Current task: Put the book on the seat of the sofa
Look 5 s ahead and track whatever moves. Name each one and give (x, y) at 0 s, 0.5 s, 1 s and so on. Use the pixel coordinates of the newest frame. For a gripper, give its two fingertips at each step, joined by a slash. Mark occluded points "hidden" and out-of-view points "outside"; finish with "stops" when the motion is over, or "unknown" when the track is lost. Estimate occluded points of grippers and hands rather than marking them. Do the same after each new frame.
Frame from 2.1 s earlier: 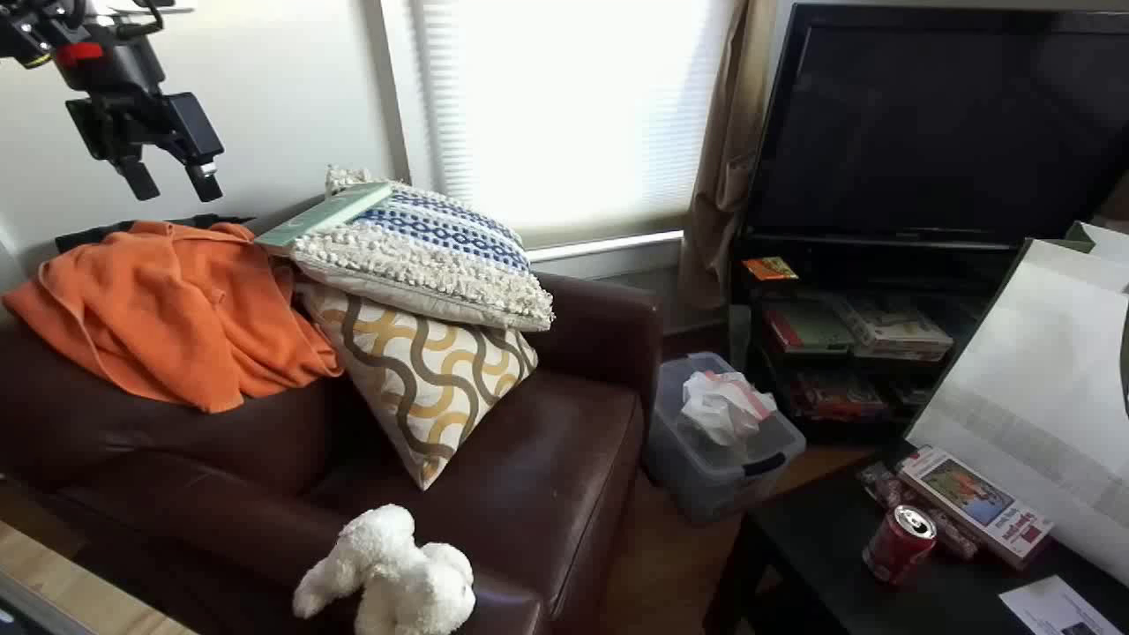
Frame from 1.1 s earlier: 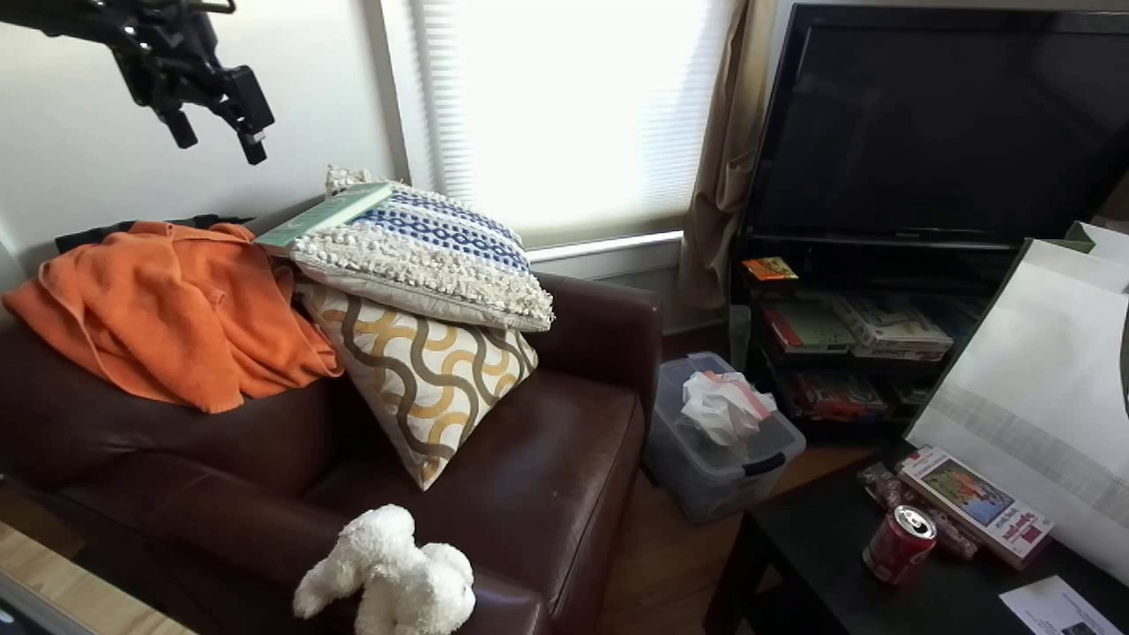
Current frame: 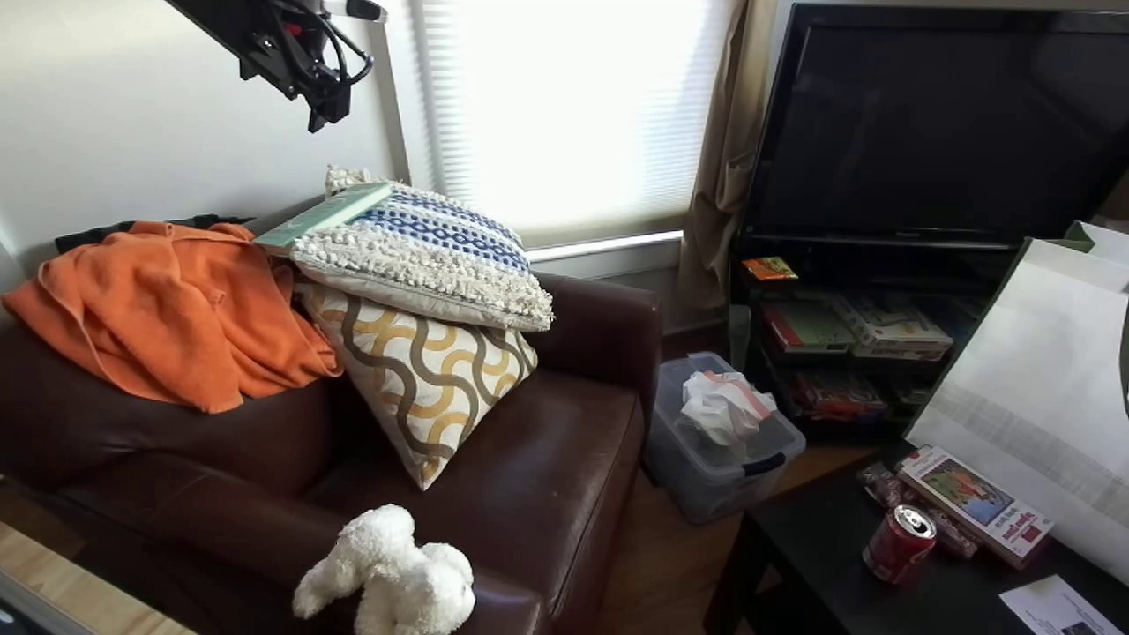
green book: (325, 213) (325, 213) (325, 213) (325, 213) (325, 213) (325, 213) (325, 213) (323, 213) (321, 213) (317, 206) (312, 182)
gripper: (314, 130)/(251, 83) (339, 150)/(288, 99) (365, 200)/(323, 156) (370, 200)/(329, 157) (384, 194)/(343, 153) (386, 210)/(346, 172) (378, 223)/(340, 188) (376, 222)/(339, 188) (360, 225)/(326, 190) (347, 223)/(331, 207) (322, 185)/(312, 175)

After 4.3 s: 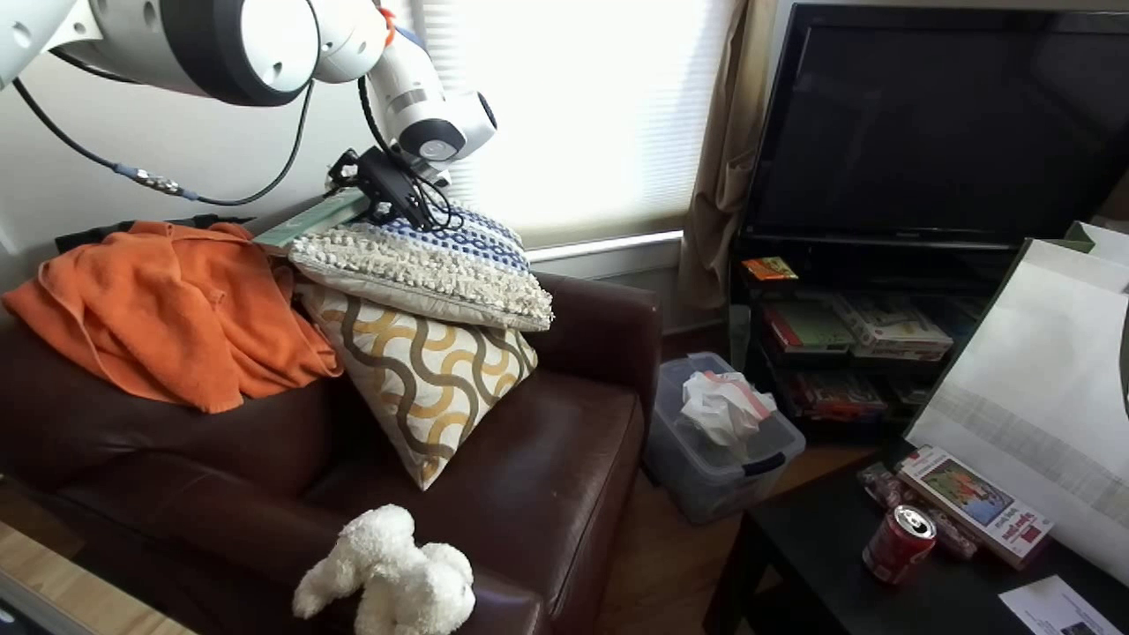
green book: (319, 213) (314, 190) (308, 167) (309, 155) (340, 199) (372, 242) (400, 287) (411, 335) (422, 382) (409, 392) (387, 389)
gripper: (351, 225)/(327, 201) (337, 206)/(326, 195) (316, 140)/(306, 126) (348, 153)/(338, 137) (389, 202)/(383, 185) (416, 280)/(412, 261) (454, 286)/(451, 266) (461, 306)/(458, 287) (444, 381)/(443, 363) (378, 376)/(378, 360) (328, 398)/(334, 384)

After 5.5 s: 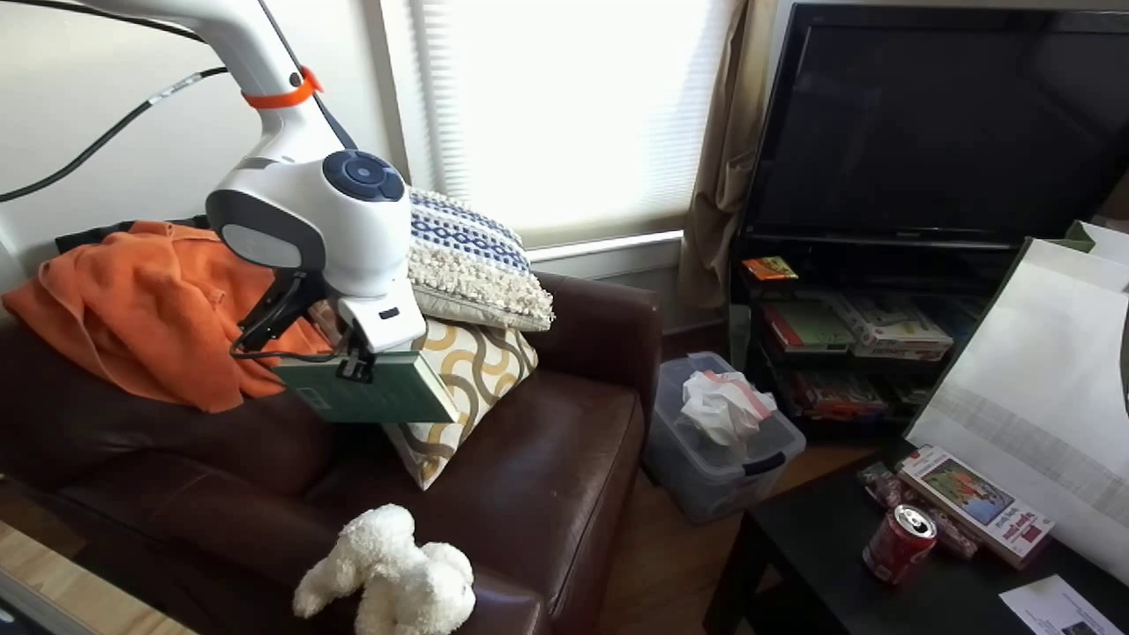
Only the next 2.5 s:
green book: (363, 385) (405, 413) (404, 447) (406, 450) (415, 446) (405, 496)
gripper: (365, 382)/(371, 368) (405, 408)/(412, 394) (404, 442)/(412, 429) (408, 445)/(415, 432) (412, 419)/(424, 389) (425, 390)/(441, 347)

